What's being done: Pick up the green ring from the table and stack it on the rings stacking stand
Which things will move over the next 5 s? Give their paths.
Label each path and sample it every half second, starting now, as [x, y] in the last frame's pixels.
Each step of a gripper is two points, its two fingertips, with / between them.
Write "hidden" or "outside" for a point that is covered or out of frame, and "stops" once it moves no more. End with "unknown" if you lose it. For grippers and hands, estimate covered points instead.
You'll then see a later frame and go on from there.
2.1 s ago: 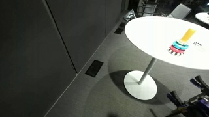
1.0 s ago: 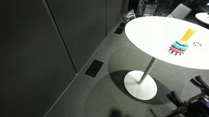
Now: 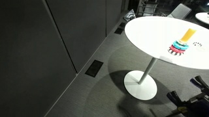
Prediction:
gripper: outside outside outside outside outside outside outside outside outside/[208, 28] outside/[208, 28] outside/[203, 36]

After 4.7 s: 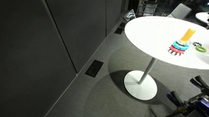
green ring: [201, 49] [201, 49] [201, 49] [201, 49] [201, 49] [201, 49] [201, 47] [200, 46] [199, 43] [196, 36] [194, 29]
gripper: outside/[207, 30] outside/[200, 39] outside/[195, 45] [207, 48]/[193, 46] [206, 48]/[192, 47] [204, 49]/[190, 48] [198, 49]/[190, 48] [196, 48]/[194, 48] [196, 43]/[194, 43] [194, 37]/[191, 36] [190, 29]/[188, 29]

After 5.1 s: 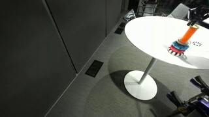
green ring: [194, 26] [197, 20] [197, 21] [198, 23] [195, 26] [194, 27] [194, 28] [196, 28] stops
gripper: [190, 27]/[188, 26] [193, 19]/[190, 19] [194, 20]/[191, 19] [194, 22]/[191, 22] [191, 26]/[188, 25] [189, 27]/[186, 26] [189, 27]/[187, 27] [192, 28]/[189, 27] [193, 28]/[190, 27] stops

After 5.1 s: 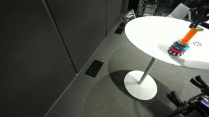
green ring: [198, 29] [199, 29] [201, 30] [200, 31] [202, 31] [196, 29] stops
gripper: [193, 29]/[190, 28] [194, 29]/[191, 29] [196, 30]/[193, 29] [198, 30]/[191, 29] [205, 31]/[188, 29] [203, 33]/[187, 31] [202, 33]/[186, 31] [201, 32]/[185, 30] [200, 30]/[185, 28] [198, 28]/[184, 25] [197, 26]/[183, 23]

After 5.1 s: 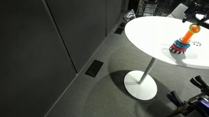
gripper: [197, 25]/[183, 23] [196, 26]/[182, 24] [195, 27]/[181, 24] [195, 26]/[181, 24] [194, 26]/[181, 24] [194, 26]/[181, 24] [195, 27]/[182, 23] [194, 28]/[182, 25] [194, 28]/[182, 25] stops

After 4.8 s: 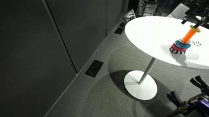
gripper: [193, 28]/[182, 25] [192, 30]/[181, 26] [193, 30]/[183, 25] [195, 27]/[185, 22] [195, 27]/[185, 22] [195, 27]/[184, 22] [193, 28]/[183, 24] [190, 30]/[180, 26] [191, 29]/[180, 24] [194, 24]/[183, 20] [197, 24]/[186, 19]

